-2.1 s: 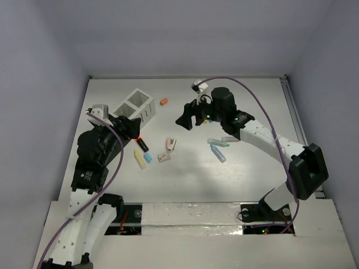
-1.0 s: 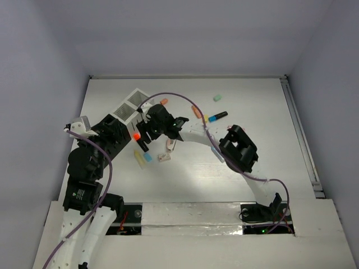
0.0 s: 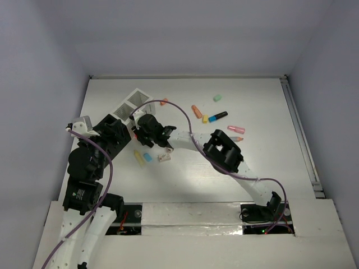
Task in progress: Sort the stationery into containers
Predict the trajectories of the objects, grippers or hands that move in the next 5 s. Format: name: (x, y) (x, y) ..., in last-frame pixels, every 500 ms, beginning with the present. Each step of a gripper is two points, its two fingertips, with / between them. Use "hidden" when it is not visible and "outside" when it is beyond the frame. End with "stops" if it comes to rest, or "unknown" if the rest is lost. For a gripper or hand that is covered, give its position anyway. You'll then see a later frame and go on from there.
black highlighter with orange cap: (141, 140) (143, 134) (135, 95) (132, 88) (134, 89) (137, 92) (140, 104) stops
left gripper: (116, 120)/(125, 128) (118, 120)/(125, 128) (119, 120)/(125, 129) (121, 120)/(126, 129) (121, 120)/(127, 129) (121, 120)/(127, 129) (119, 120)/(126, 128) (109, 122)/(125, 123) stops
right gripper: (136, 140)/(144, 137) (139, 133)/(145, 131) (131, 94)/(137, 90) (127, 87)/(135, 83) (129, 88)/(136, 84) (131, 87)/(138, 84) (146, 90)/(155, 88) (218, 93)/(229, 99) (217, 108)/(232, 115) (217, 112)/(228, 117) (218, 110)/(227, 114)

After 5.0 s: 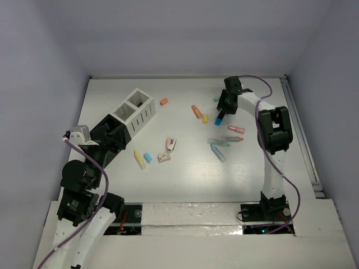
black highlighter with blue cap: (220, 117) (222, 117) (215, 111) (196, 97) (169, 93) (139, 90) (135, 99) (135, 102) stops
left gripper: (108, 123)/(125, 124) (108, 123)/(125, 124) (108, 123)/(125, 124) (108, 123)/(125, 124) (108, 123)/(126, 124) (109, 123)/(127, 124) (112, 121)/(130, 123) (138, 133)/(151, 135) (169, 149)/(176, 150) (167, 148)/(180, 148) (157, 142)/(164, 141)
right gripper: (218, 110)/(227, 114) (220, 111)/(227, 113) (213, 104)/(219, 106) (194, 88)/(200, 91) (166, 84)/(172, 86) (136, 82)/(142, 84) (134, 86)/(143, 94) (163, 109)/(171, 118) (199, 137)/(205, 145) (200, 136)/(207, 146) (201, 136)/(209, 146)

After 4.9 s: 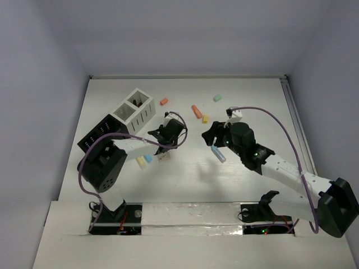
left gripper: (168, 147)/(175, 147) (115, 120)/(123, 120) (108, 122)/(117, 122) (105, 124)/(120, 124) (117, 127)/(133, 129) (152, 145)/(168, 149) (150, 152)/(171, 161) (142, 145)/(160, 153) (124, 128)/(135, 129) (107, 126)/(118, 126) (101, 126)/(112, 126)

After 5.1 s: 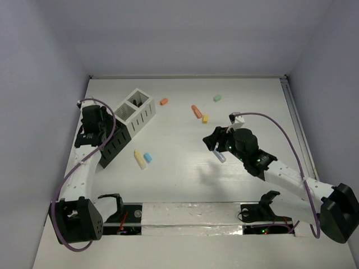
orange translucent tube: (197, 112) (197, 112) (197, 112) (197, 112) (197, 112) (194, 109) (168, 99) (115, 114) (99, 119) hidden hidden
left gripper: (101, 126)/(112, 126) (102, 125)/(119, 126) (119, 121)/(136, 124) (129, 127)/(148, 133) (129, 128)/(148, 134) (130, 128)/(149, 133) (130, 126)/(149, 132) (127, 120)/(147, 131) (128, 121)/(148, 135) stops
right gripper: (203, 139)/(211, 151) (203, 136)/(210, 147) (198, 120)/(201, 130) (190, 109)/(200, 110) (190, 107)/(199, 106) (189, 105)/(195, 104) (163, 91)/(170, 95) (110, 108)/(116, 111) (94, 118)/(100, 121) (92, 124)/(98, 129) (96, 126)/(103, 133)

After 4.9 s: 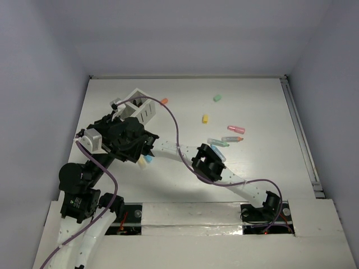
pink translucent tube: (236, 129) hidden hidden hidden (236, 129) (236, 129) (236, 129) (236, 129) hidden (208, 110) (181, 106)
yellow cap: (205, 119) hidden (205, 119) hidden hidden hidden (205, 119) (205, 119) (205, 119) (205, 119) (217, 135)
left gripper: (128, 122)/(148, 136) (135, 116)/(149, 125) (150, 109)/(156, 113) (196, 121)/(206, 115) (234, 133)/(249, 119) (236, 136)/(252, 125) (237, 138)/(251, 129) (236, 138)/(250, 129) (234, 134)/(239, 132) (214, 111)/(219, 110) (173, 108)/(179, 108)
right gripper: (90, 129)/(97, 135) (133, 109)/(142, 121) (188, 92)/(196, 110) (232, 108)/(234, 129) (266, 120)/(264, 145) (258, 120)/(259, 145) (251, 120)/(254, 145) (250, 121)/(254, 146) (250, 121)/(254, 146) (255, 124)/(257, 147) (249, 125)/(252, 145)

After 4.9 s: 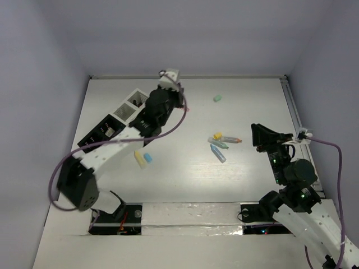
pink translucent tube: (182, 108) (175, 101) hidden (174, 99) (174, 99) (175, 99) (177, 99) (180, 104) (181, 108) (179, 108) (173, 109)
left gripper: (177, 105)/(183, 105) (156, 119)/(164, 117) (167, 112)/(183, 101) (169, 107)/(182, 95) (170, 106)/(182, 95) (171, 104)/(181, 95) (173, 102)/(180, 97) (175, 109)/(186, 104) (176, 111)/(189, 107) (176, 109)/(183, 107) (169, 110)/(176, 109)
right gripper: (252, 124)/(254, 145) (240, 125)/(244, 144) (229, 126)/(236, 144) (224, 128)/(231, 144) stops

